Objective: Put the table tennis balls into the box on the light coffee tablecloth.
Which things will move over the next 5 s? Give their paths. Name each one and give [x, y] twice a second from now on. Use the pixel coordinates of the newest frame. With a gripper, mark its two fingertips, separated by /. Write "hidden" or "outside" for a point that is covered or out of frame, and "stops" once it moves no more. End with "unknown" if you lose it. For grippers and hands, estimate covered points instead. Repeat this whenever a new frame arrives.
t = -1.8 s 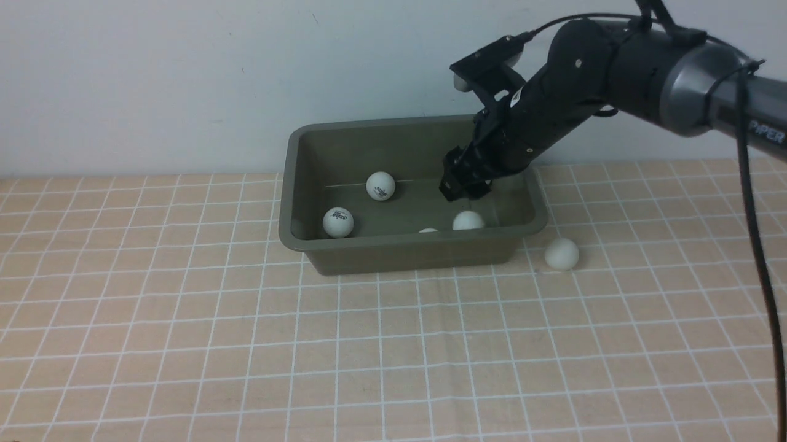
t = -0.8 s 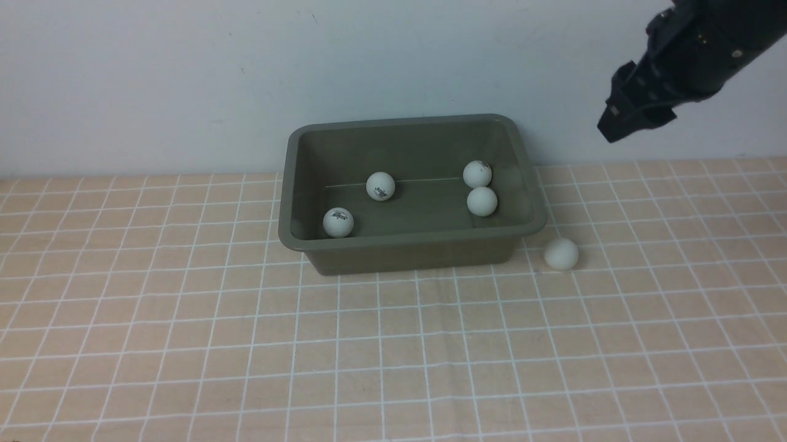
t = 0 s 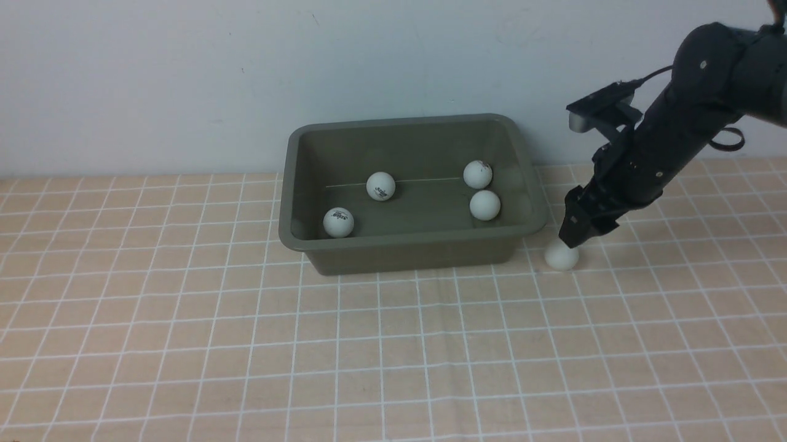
white table tennis ball: [562, 254] hidden hidden hidden [456, 163] [404, 226] [377, 214] [369, 213] [377, 218] [389, 223] [401, 229]
robot's right gripper: [569, 241]/[598, 223] [558, 264]/[578, 240] [555, 259]/[569, 241] [568, 151]/[586, 135] [444, 163]/[460, 154] [464, 68]/[495, 56] outside outside outside outside outside

